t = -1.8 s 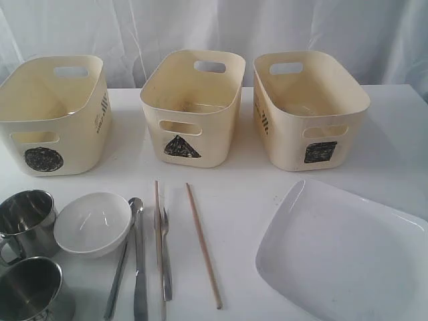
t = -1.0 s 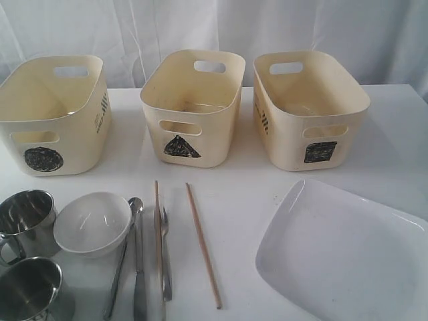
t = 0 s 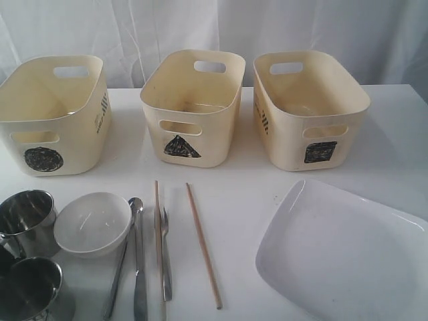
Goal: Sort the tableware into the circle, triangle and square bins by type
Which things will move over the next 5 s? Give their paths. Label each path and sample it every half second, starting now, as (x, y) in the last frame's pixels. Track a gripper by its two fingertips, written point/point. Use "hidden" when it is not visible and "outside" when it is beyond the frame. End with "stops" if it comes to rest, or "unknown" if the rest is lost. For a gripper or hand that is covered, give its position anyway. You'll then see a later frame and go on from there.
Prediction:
steel mug: (35, 293) (35, 293) (35, 293) (35, 293) (35, 293) (38, 294) (40, 265) (38, 117) (41, 44) (51, 82) (55, 106)
left gripper: (16, 263)/(1, 284) (15, 278)/(1, 295) (15, 289)/(0, 305) (17, 292)/(1, 307) (20, 294)/(1, 309) (22, 289)/(7, 303) (24, 255)/(14, 268) (27, 107)/(17, 118) (31, 17)/(23, 28) (39, 13)/(35, 26) (43, 10)/(41, 25)

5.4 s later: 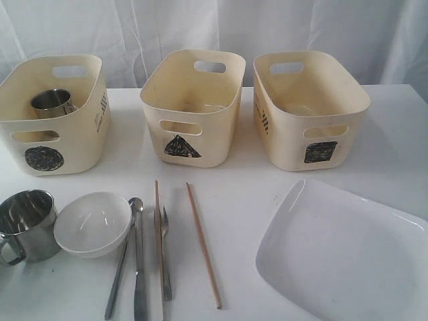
steel mug: (28, 226) (28, 226) (28, 226) (28, 226) (28, 226) (28, 226) (24, 226) (13, 219) (6, 205) (6, 196) (7, 187)
white bowl: (92, 224) (92, 224) (92, 224) (92, 224) (92, 224) (92, 224) (87, 226) (74, 223) (65, 209) (66, 201) (66, 193)
left gripper: outside (3, 139)/(0, 164) (37, 161)/(12, 183) (73, 172)/(32, 179) (82, 189)/(41, 193) (77, 207)/(35, 211) (67, 222)/(39, 223) (43, 215)/(35, 214) (33, 199)/(25, 199) (35, 190)/(27, 191) (37, 181)/(29, 183)

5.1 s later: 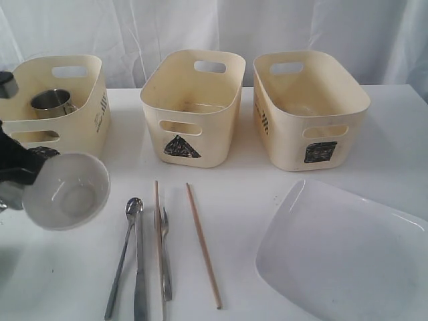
steel mug: (7, 185) (10, 137) (14, 88) (26, 57) (51, 51) (61, 60) (70, 70) (80, 79) stops
white bowl: (66, 191) (63, 147) (59, 103) (59, 82) (65, 96) (66, 107) (67, 119) (68, 130) stops
left gripper: (37, 179)/(29, 181) (42, 136)/(35, 138) (47, 92)/(40, 94) (53, 66)/(47, 72) (63, 66)/(54, 82) outside outside outside outside outside outside

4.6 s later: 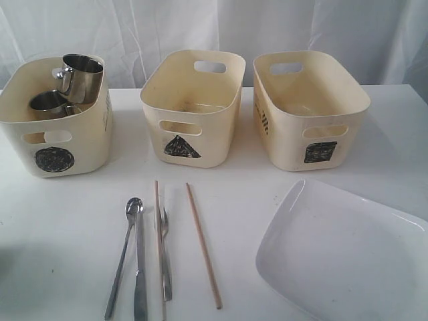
steel bowl: hidden hidden hidden (1, 241) (1, 242) (2, 233) (1, 105) (33, 68) (44, 93) (47, 122) (47, 122)
left gripper: outside outside outside outside outside outside outside (32, 52)/(20, 67) (20, 38)/(13, 52) (7, 23)/(6, 35) outside

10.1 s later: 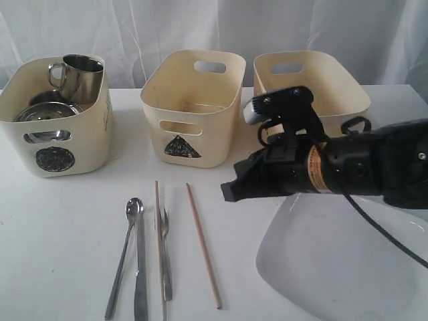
wooden chopstick: (160, 251) (160, 251) (160, 251) (160, 251) (159, 248) (166, 232) (172, 193) (177, 139) (181, 85) hidden hidden
steel fork: (165, 253) (165, 253) (165, 253) (165, 253) (165, 254) (158, 257) stops
right gripper: (224, 194)/(227, 187) (183, 163)/(187, 157) (125, 237)/(165, 233) (114, 253)/(144, 258) (115, 253)/(154, 255) (120, 240)/(161, 240) (129, 207)/(169, 206) (140, 160)/(176, 159) (152, 114)/(184, 112) (150, 103)/(183, 101) (139, 116)/(175, 112)

